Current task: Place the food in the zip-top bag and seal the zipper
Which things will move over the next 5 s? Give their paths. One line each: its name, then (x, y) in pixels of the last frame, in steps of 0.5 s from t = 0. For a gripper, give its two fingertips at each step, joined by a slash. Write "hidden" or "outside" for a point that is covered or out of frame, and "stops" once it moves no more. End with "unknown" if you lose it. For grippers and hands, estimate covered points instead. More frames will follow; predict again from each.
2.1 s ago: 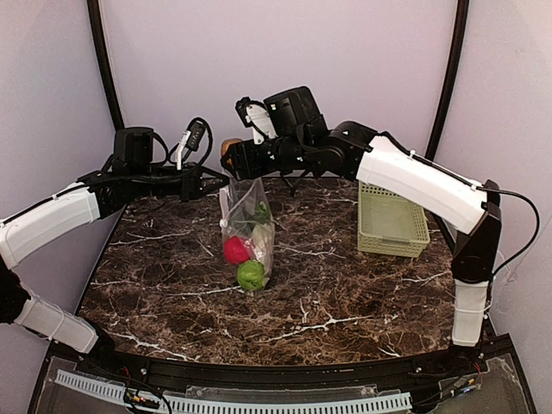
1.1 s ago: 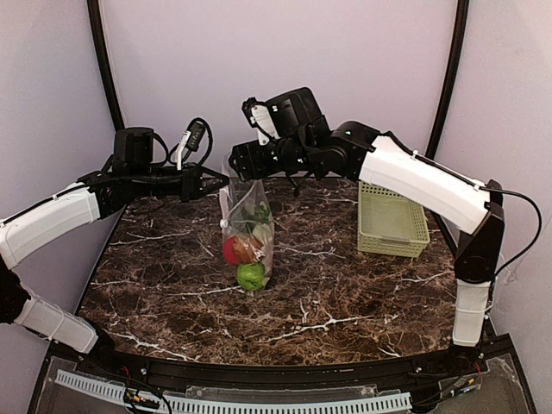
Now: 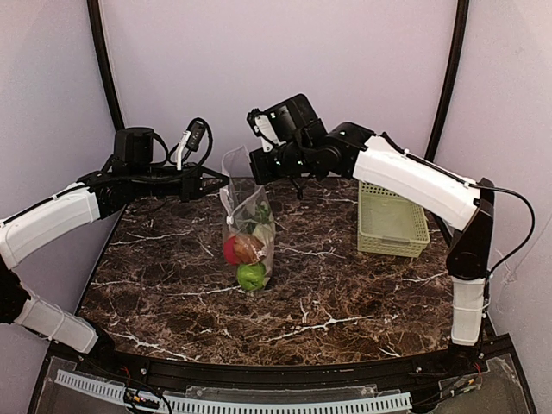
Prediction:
clear zip-top bag: (248, 224) (260, 200) (289, 225) (287, 224) (286, 224) (286, 223) (287, 222) (277, 237) (275, 259) (273, 265) (273, 268)
brown potato: (248, 249) (252, 230) (283, 258) (285, 256) (284, 256) (283, 255) (284, 254) (254, 268) (250, 290) stops
red apple: (236, 250) (256, 223) (287, 247) (286, 247) (285, 247) (285, 247) (285, 247) (263, 265) (255, 278) stops
light green apple: (251, 275) (254, 253) (284, 278) (285, 279) (284, 279) (284, 279) (284, 278) (246, 297) (246, 314) stops
dark green avocado: (260, 216) (275, 204) (305, 224) (303, 223) (301, 223) (302, 223) (302, 223) (288, 246) (277, 258) stops
white and green cabbage: (262, 241) (275, 231) (307, 258) (305, 257) (305, 256) (305, 256) (306, 255) (281, 282) (279, 295) stops
left gripper: (229, 179)/(229, 182) (245, 162)/(245, 166) (274, 178)/(273, 182) (237, 207)/(235, 212) (254, 233)/(253, 237) (257, 230)/(256, 234) (253, 225)/(252, 229) (266, 205)/(265, 210) (256, 239)/(255, 243) (250, 246)/(248, 251) (250, 249)/(248, 253)
right gripper: (251, 162)/(252, 155) (268, 154)/(271, 149) (291, 175)/(294, 170) (287, 170)/(290, 165) (287, 167)/(290, 162) (287, 167)/(290, 162) (290, 169)/(292, 164) (326, 157)/(335, 180) (303, 175)/(305, 188) (265, 203)/(266, 220) (251, 220)/(255, 234)

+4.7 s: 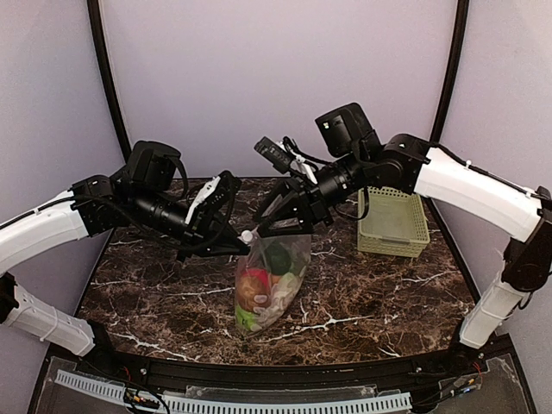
light green apple: (248, 317) (248, 317) (248, 317) (248, 317) (248, 317) (246, 315) (244, 311) stops
left gripper: (250, 248)/(248, 253) (250, 249)/(248, 254) (250, 251)/(248, 255) (249, 250)/(248, 255) (249, 249)/(247, 254) (248, 243)/(247, 247) (252, 244)/(250, 248) (254, 235)/(252, 240) (250, 235)/(248, 239) (248, 238)/(246, 243) (248, 239)/(246, 244)
right gripper: (255, 216)/(260, 232) (247, 223)/(252, 235) (244, 230)/(250, 238) (242, 232)/(248, 241) (243, 235)/(247, 241) (246, 230)/(249, 236) (246, 221)/(248, 227) (259, 196)/(256, 210) (256, 198)/(253, 214) (244, 210)/(244, 223) (239, 218)/(241, 227)

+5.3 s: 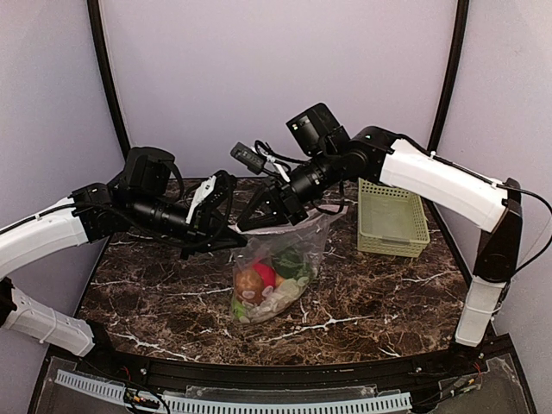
clear zip-top bag: (279, 263) (279, 262) (278, 260) (276, 259) (278, 262) (279, 265) (279, 265) (276, 261) (271, 258) (267, 254) (263, 250)
brown potato: (248, 285) (248, 283) (245, 278) (244, 276) (245, 279) (245, 281) (245, 282) (244, 279) (242, 274) (240, 270) (237, 268)
light green apple: (244, 307) (242, 304) (240, 300) (239, 298) (239, 299) (239, 300) (239, 299) (239, 297) (239, 292) (238, 288) (236, 286)
white and green cabbage: (282, 295) (279, 296) (274, 295) (271, 294) (273, 295) (275, 297) (275, 297) (271, 295) (266, 293) (262, 291) (259, 290)
left gripper: (248, 240)/(246, 244) (247, 236)/(245, 240) (245, 231)/(243, 235) (244, 229)/(242, 233) (247, 229)/(246, 233) (251, 229)/(250, 234) (253, 228)/(251, 232) (249, 224)/(248, 227) (242, 219)/(242, 223) (236, 212)/(235, 216) (230, 203)/(229, 207)
right gripper: (238, 223)/(241, 229) (244, 220)/(246, 226) (254, 218)/(256, 223) (259, 218)/(261, 223) (259, 221)/(261, 226) (259, 225)/(262, 229) (260, 225)/(263, 230) (266, 221)/(268, 227) (275, 218)/(277, 224) (280, 215)/(282, 220) (288, 212)/(289, 216)

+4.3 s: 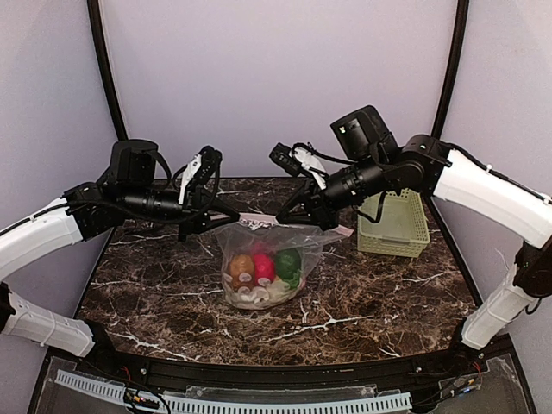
clear zip-top bag: (269, 255) (265, 252) (261, 248) (256, 245) (254, 245) (253, 244) (251, 246) (254, 281) (263, 333) (267, 354) (267, 354)
brown potato: (241, 272) (238, 269) (235, 266) (233, 263) (231, 262) (230, 262) (229, 263) (228, 282) (242, 341) (244, 359) (241, 354)
red apple: (260, 268) (258, 267) (256, 265) (254, 263) (252, 262) (251, 262) (250, 263) (251, 277) (253, 303) (254, 314) (254, 314)
light green apple: (239, 289) (237, 287) (235, 285) (233, 283) (232, 283) (232, 282) (231, 283) (231, 289) (229, 299) stops
dark green avocado: (287, 263) (283, 262) (279, 261) (274, 260) (272, 259) (271, 259) (270, 260) (274, 280) (286, 320) (291, 336) (291, 336)
white and green cabbage: (264, 292) (260, 290) (256, 289) (253, 287) (251, 287) (250, 287) (249, 287) (254, 300) (252, 324) (251, 334) (251, 334)
yellow-orange peach: (290, 282) (288, 282) (287, 282) (286, 282) (284, 281) (282, 281) (281, 281) (289, 287) (285, 295) stops
left gripper: (239, 215)/(238, 219) (232, 207)/(231, 211) (226, 199)/(225, 203) (219, 191)/(218, 194) (219, 190)/(218, 193) (219, 189)/(218, 193) (219, 187)/(217, 191) (204, 165)/(204, 169) (169, 198)/(167, 209) (149, 225)/(148, 239) (141, 239)/(143, 254)
right gripper: (277, 216)/(279, 222) (285, 213)/(286, 218) (292, 210)/(294, 214) (300, 206)/(302, 211) (304, 209)/(306, 214) (308, 212)/(310, 217) (311, 214)/(313, 219) (324, 190)/(327, 194) (376, 199)/(384, 210) (408, 209)/(414, 228) (421, 216)/(422, 241)

